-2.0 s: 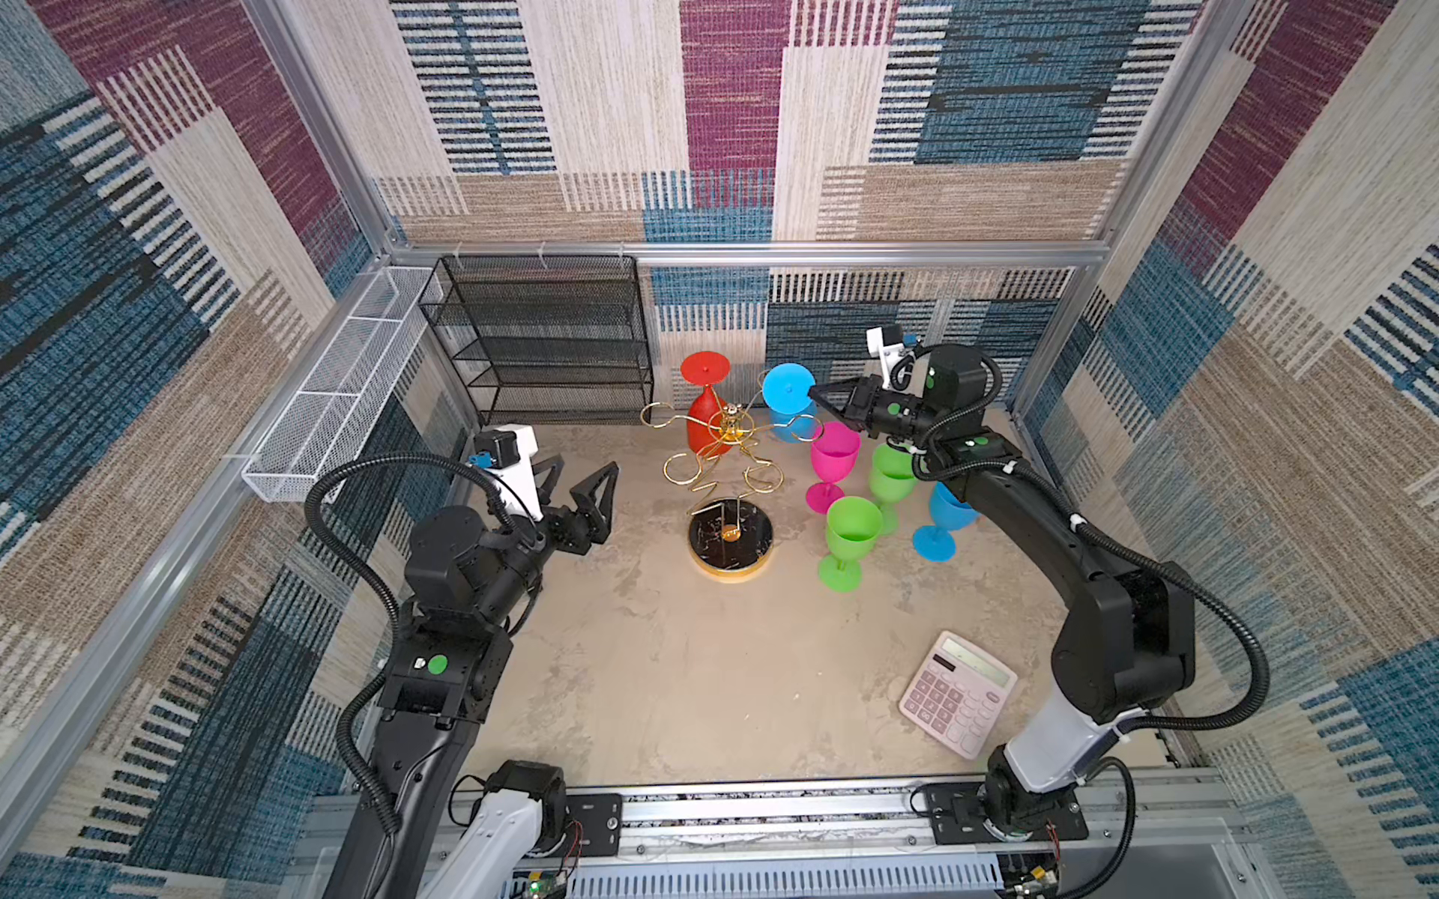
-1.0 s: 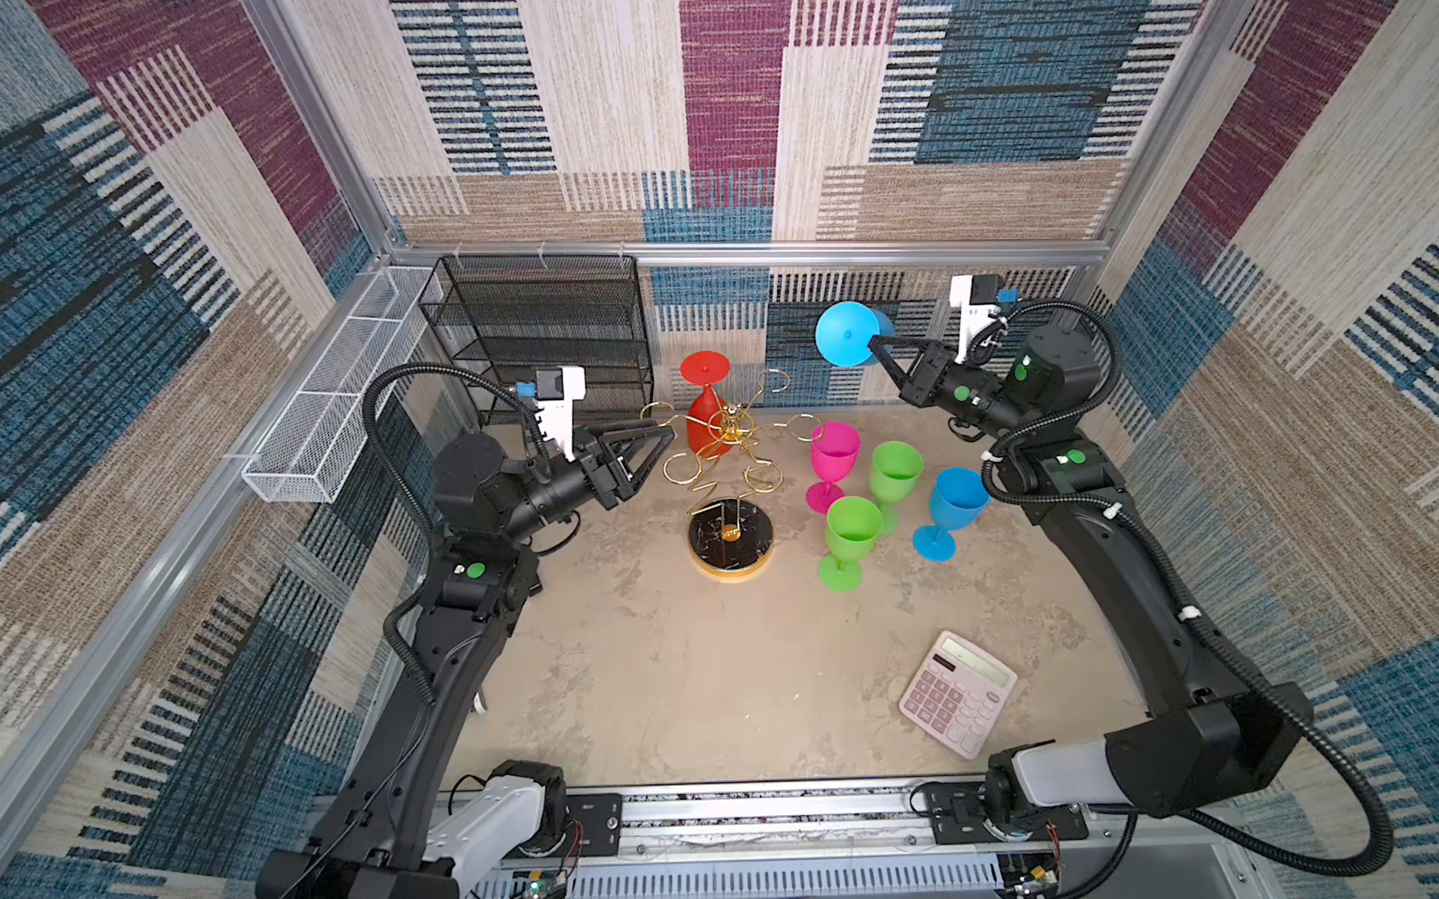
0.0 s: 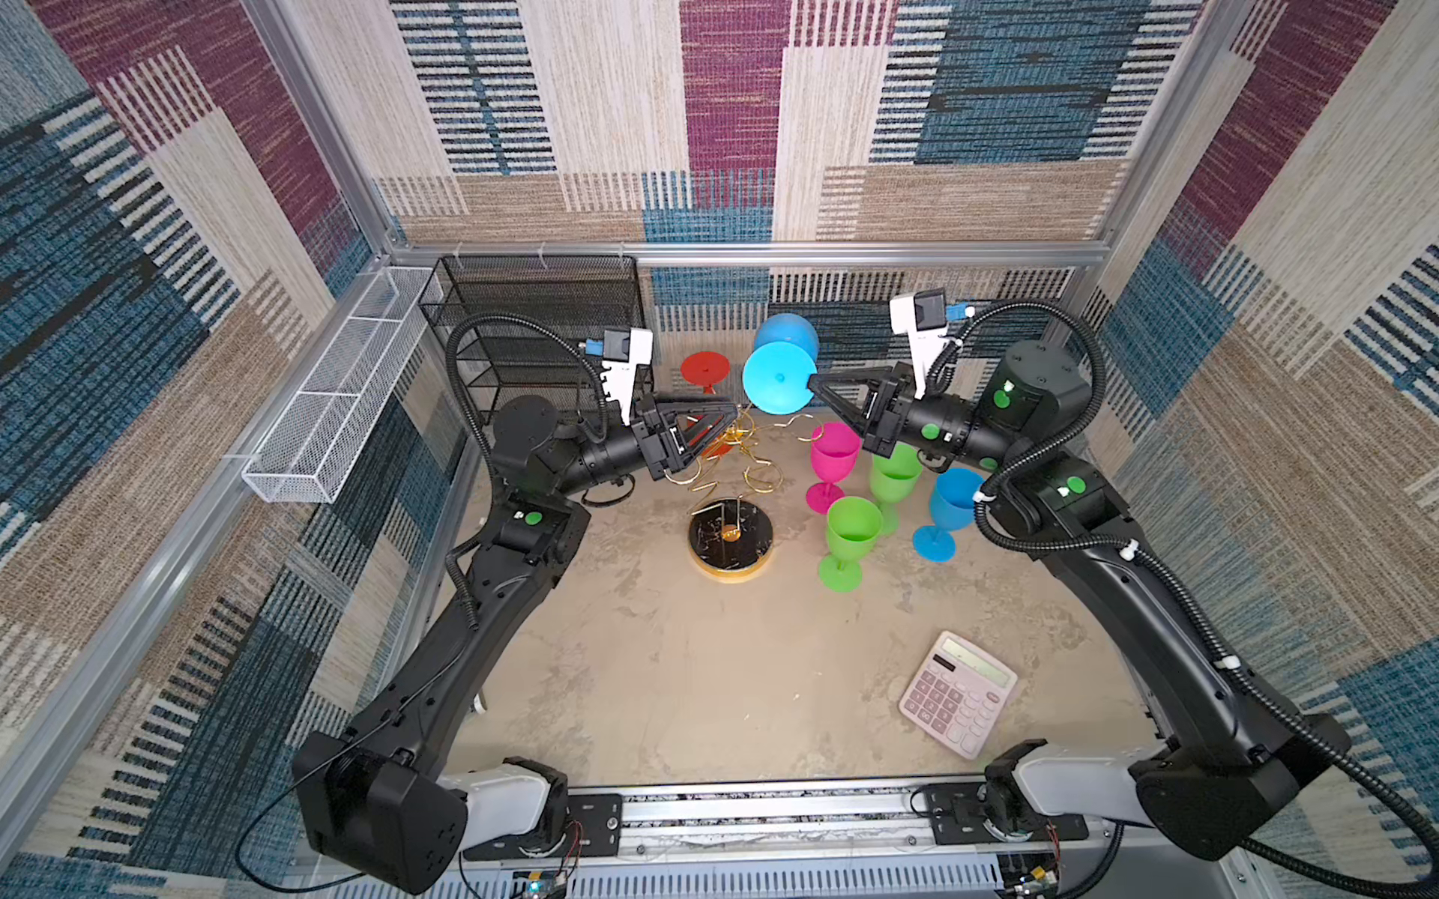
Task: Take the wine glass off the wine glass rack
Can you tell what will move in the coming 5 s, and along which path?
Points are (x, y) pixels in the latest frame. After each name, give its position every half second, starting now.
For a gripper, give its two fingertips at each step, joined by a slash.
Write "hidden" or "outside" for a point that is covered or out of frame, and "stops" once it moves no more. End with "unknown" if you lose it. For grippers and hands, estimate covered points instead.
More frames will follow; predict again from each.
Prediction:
blue plastic wine glass: (782, 360) (762, 377) (745, 384) (730, 394) (734, 410) (734, 410) (733, 409) (747, 397) (773, 395) (755, 451) (734, 487)
robot's left gripper: (726, 400)/(734, 409) (745, 399)/(750, 406) (748, 404)/(749, 405) (723, 401)/(723, 401) (717, 410)/(717, 410) (715, 411)/(714, 410) (715, 410)/(715, 409) (713, 413)/(710, 409) (647, 415)/(665, 428) (648, 428)/(678, 463) (662, 435)/(687, 470)
robot's right gripper: (809, 381)/(811, 380) (788, 399)/(789, 398) (781, 399)/(782, 397) (807, 457)/(844, 408) (743, 461)/(785, 393) (718, 440)/(764, 375) (709, 430)/(748, 375) (719, 425)/(756, 377) (749, 428)/(786, 387) (738, 499)/(771, 462) (719, 528)/(749, 491)

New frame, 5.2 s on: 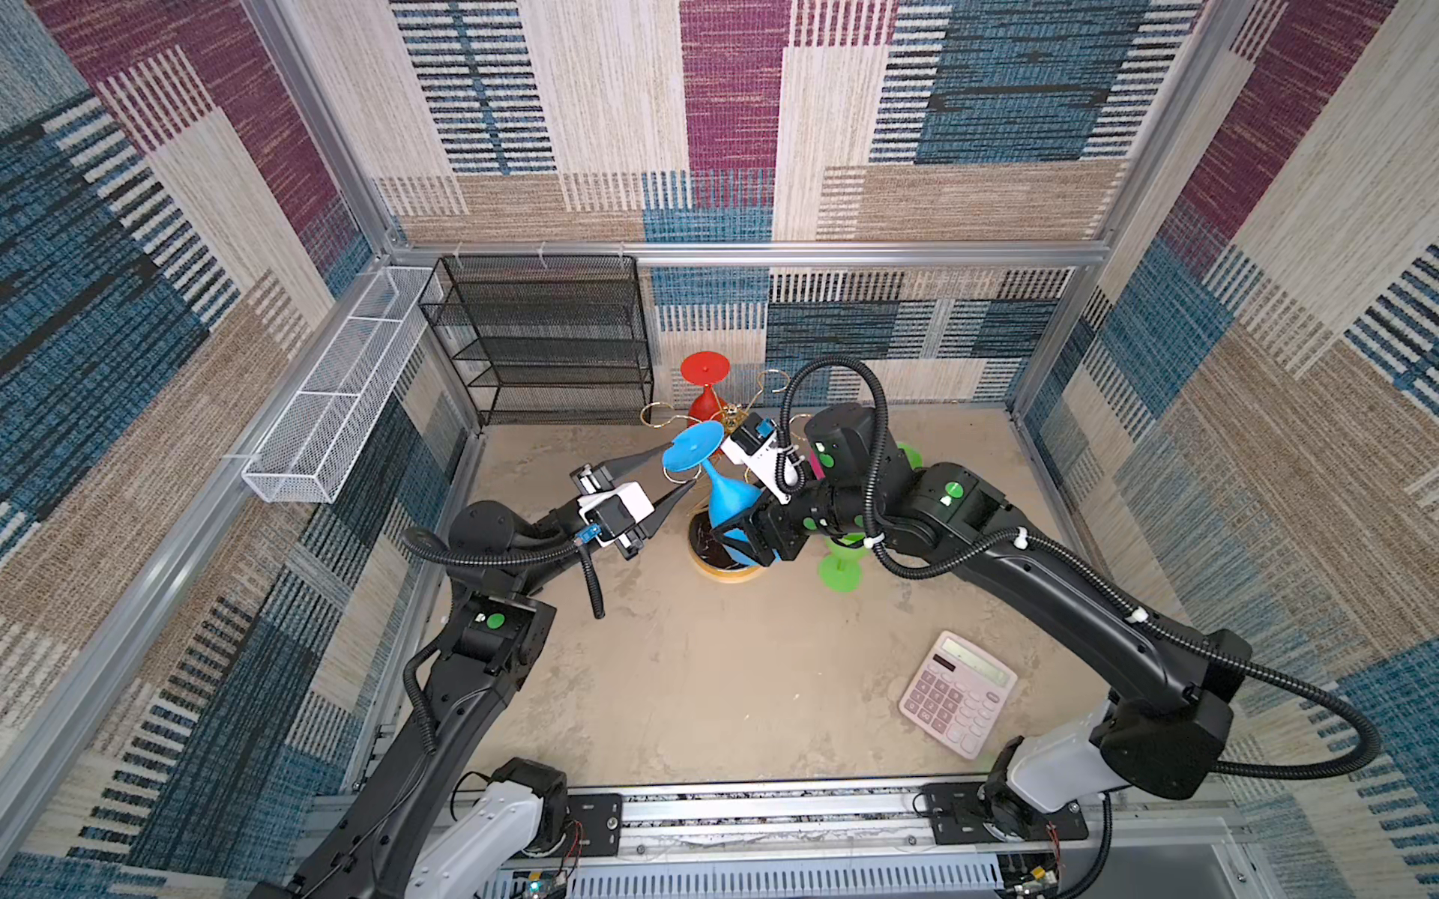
blue plastic wine glass: (726, 499) (725, 507) (721, 498) (728, 483) (735, 499) (735, 501) (735, 503) (753, 503) (787, 536) (799, 572) (795, 583)
robot's left gripper: (670, 444)/(693, 479) (683, 460)/(688, 468) (666, 445)/(668, 447) (651, 462)/(653, 462) (680, 503)/(681, 503) (687, 514)/(687, 513) (688, 519)/(689, 518) (685, 521)/(688, 517) (631, 502)/(651, 501) (550, 497)/(601, 494) (526, 487)/(585, 483)
robot's right gripper: (715, 535)/(743, 498) (709, 544)/(737, 507) (710, 540)/(746, 489) (783, 530)/(821, 463) (752, 546)/(784, 469) (723, 541)/(750, 458) (708, 531)/(731, 456) (723, 519)/(746, 459) (764, 537)/(789, 483) (773, 578)/(804, 542) (768, 580)/(804, 551)

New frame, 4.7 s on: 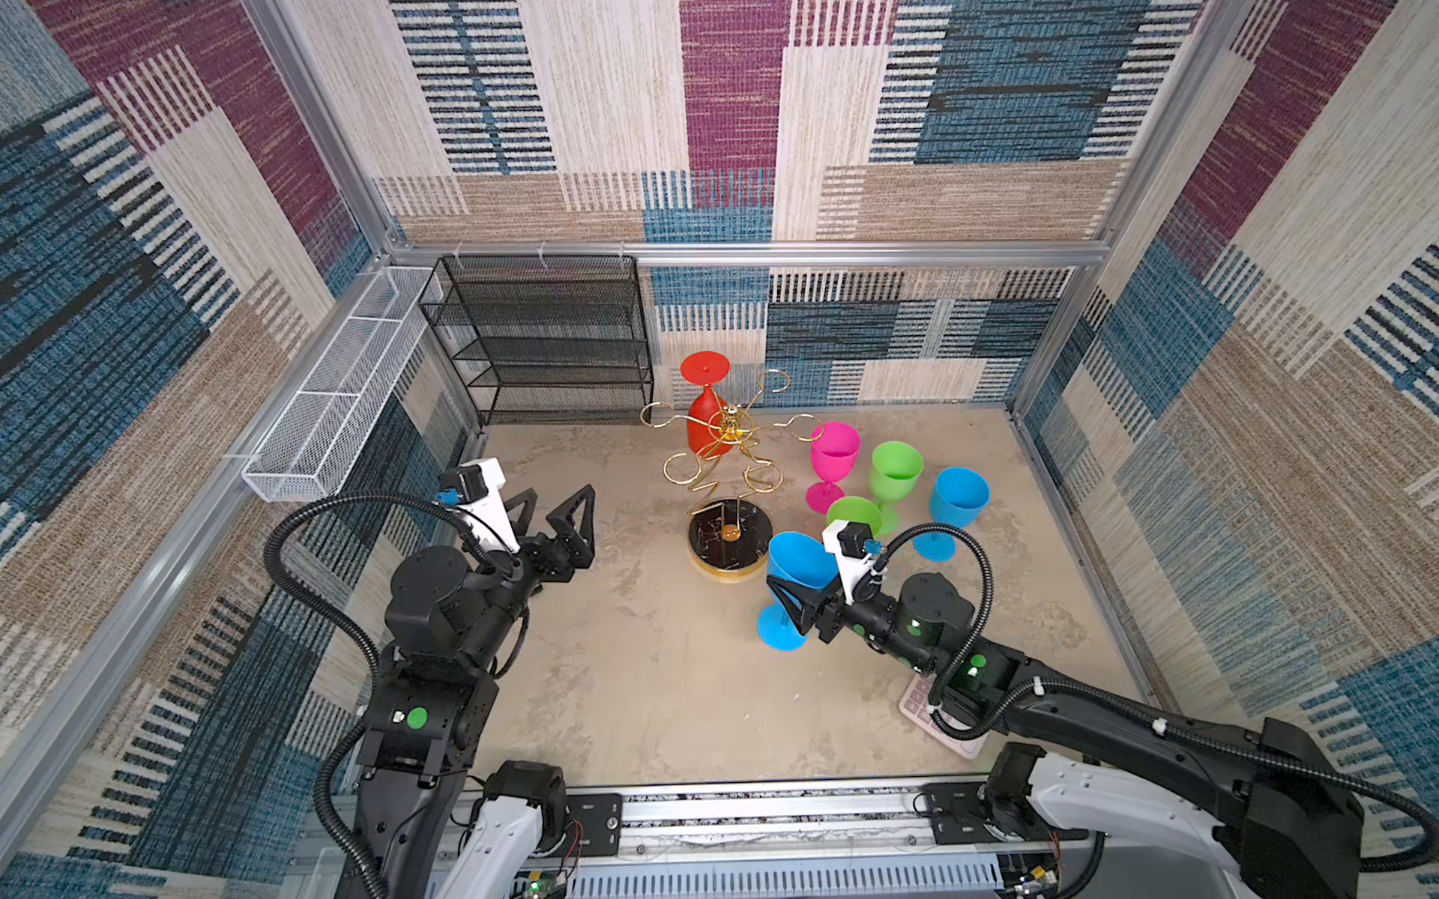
red plastic wine glass: (708, 409) (708, 409) (708, 409) (708, 409) (708, 409) (708, 409) (708, 409) (708, 409) (709, 398) (704, 380) (696, 378)
robot's left gripper: (536, 492)/(592, 489) (525, 484)/(584, 479) (523, 476)/(583, 470) (519, 469)/(580, 462) (532, 437)/(582, 429) (608, 372)/(639, 364) (659, 370)/(681, 361) (680, 376)/(701, 370) (687, 373)/(694, 371) stops
robot's right gripper: (769, 578)/(802, 547) (767, 579)/(806, 552) (767, 572)/(809, 550) (765, 575)/(810, 551) (769, 562)/(820, 531) (790, 556)/(839, 518) (779, 547)/(826, 513) (785, 548)/(832, 515) stops

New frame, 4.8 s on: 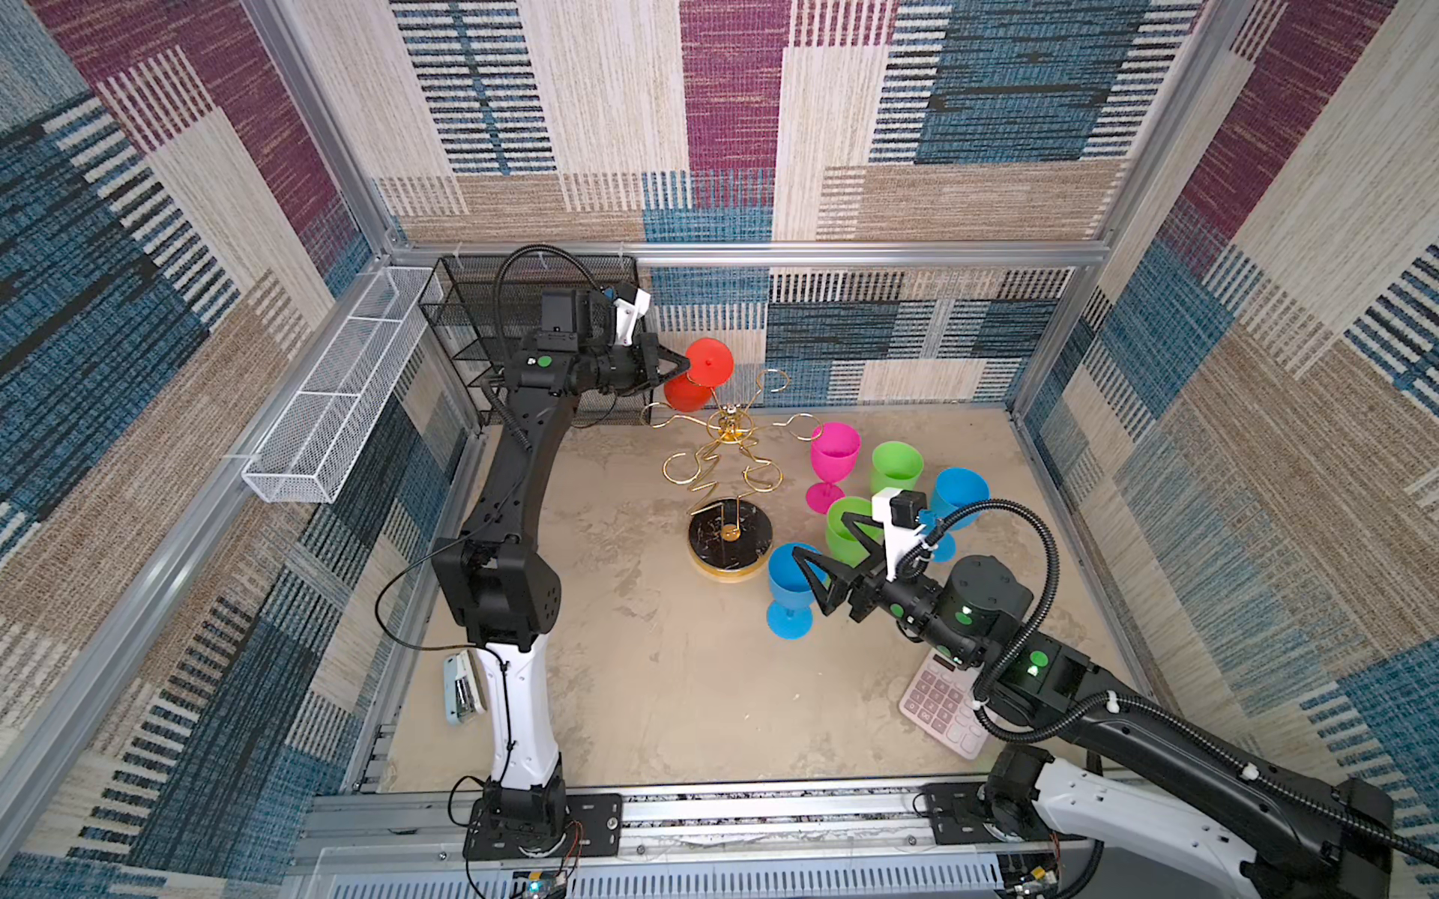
red plastic wine glass: (695, 378) (698, 378) (703, 384) (708, 394) (715, 394) (720, 383) (723, 363) (722, 329) (713, 298) (711, 314) (711, 353)
robot's left gripper: (689, 363)/(689, 363) (686, 358)/(687, 358) (685, 363)/(686, 362) (693, 375)/(693, 374) (704, 378)/(704, 378) (708, 366)/(709, 366) (709, 344)/(709, 343) (698, 312)/(698, 311) (678, 285)/(678, 285) (666, 308)/(665, 308) (657, 356)/(657, 355)
robot's right gripper: (795, 549)/(843, 517) (796, 548)/(843, 517) (796, 547)/(843, 517) (796, 547)/(843, 516) (800, 547)/(846, 517) (805, 545)/(852, 515) (810, 542)/(858, 513) (809, 526)/(862, 493) (783, 473)/(841, 433) (756, 444)/(813, 389) (730, 425)/(785, 359)

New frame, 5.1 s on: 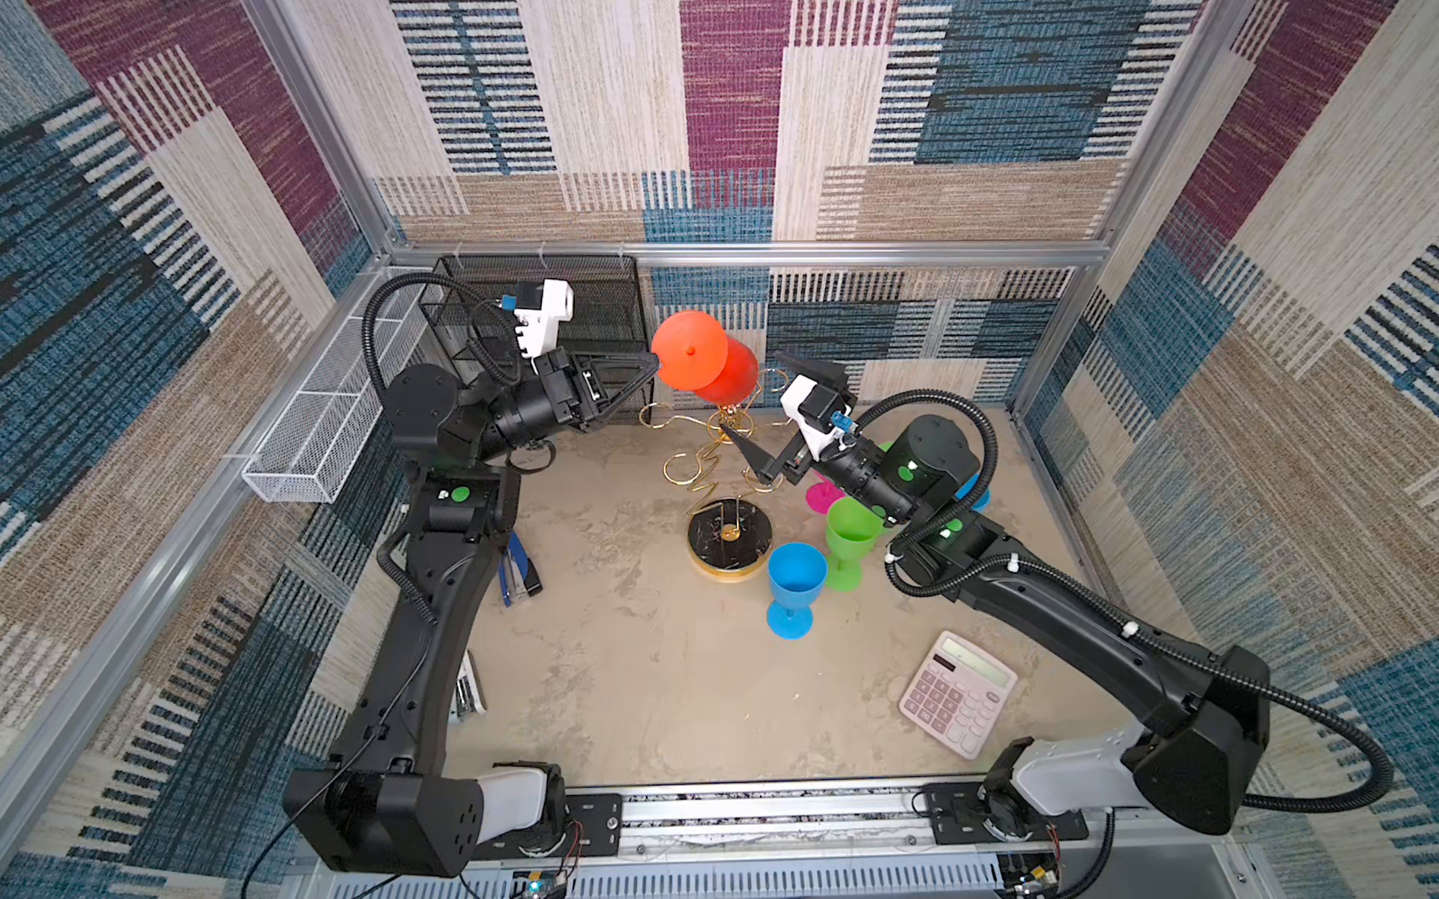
red plastic wine glass: (711, 362) (711, 371) (708, 378) (711, 375) (713, 373) (743, 375) (739, 437) (725, 503) (711, 526) stops
robot's left gripper: (657, 361)/(656, 361) (654, 372)/(654, 372) (654, 378)/(654, 378) (654, 376)/(653, 376) (656, 378)/(653, 374) (636, 383)/(636, 384) (619, 433)/(641, 455) (632, 460)/(654, 490) (648, 478)/(667, 509) (656, 487)/(662, 496) (646, 475)/(648, 477)
robot's right gripper: (723, 423)/(776, 356) (695, 412)/(745, 346) (687, 399)/(737, 337) (690, 397)/(729, 346) (695, 401)/(731, 354) (720, 407)/(757, 362) (731, 496)/(763, 453) (722, 557)/(751, 517) (707, 577)/(733, 536) (702, 585)/(728, 545) (697, 586)/(733, 529)

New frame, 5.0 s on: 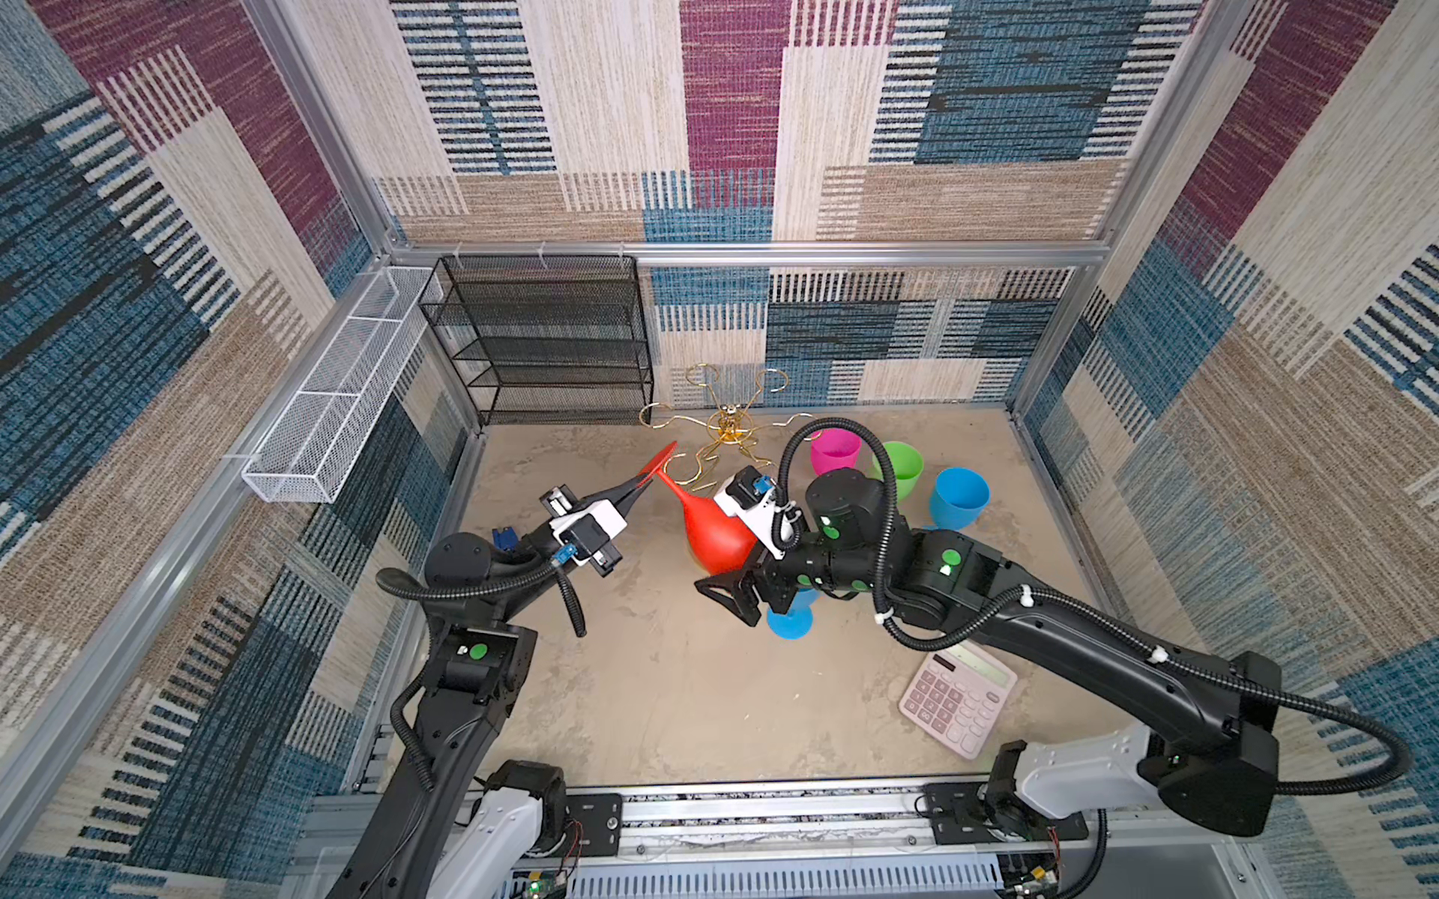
red plastic wine glass: (708, 524) (686, 482) (694, 493) (699, 511) (698, 520) (708, 527) (706, 551) (684, 590) (668, 611) stops
robot's left gripper: (646, 475)/(648, 477) (605, 481)/(606, 481) (642, 513)/(642, 513) (652, 539)/(653, 538) (655, 547)/(655, 546) (633, 543)/(640, 534) (518, 506)/(575, 501) (462, 515)/(536, 506) stops
robot's right gripper: (697, 586)/(733, 529) (767, 548)/(804, 484) (727, 558)/(757, 485) (690, 552)/(713, 473) (670, 543)/(688, 487) (688, 526)/(713, 474) (691, 575)/(717, 533) (661, 595)/(692, 564) (647, 614)/(681, 583) (642, 618)/(687, 578) (636, 606)/(682, 560)

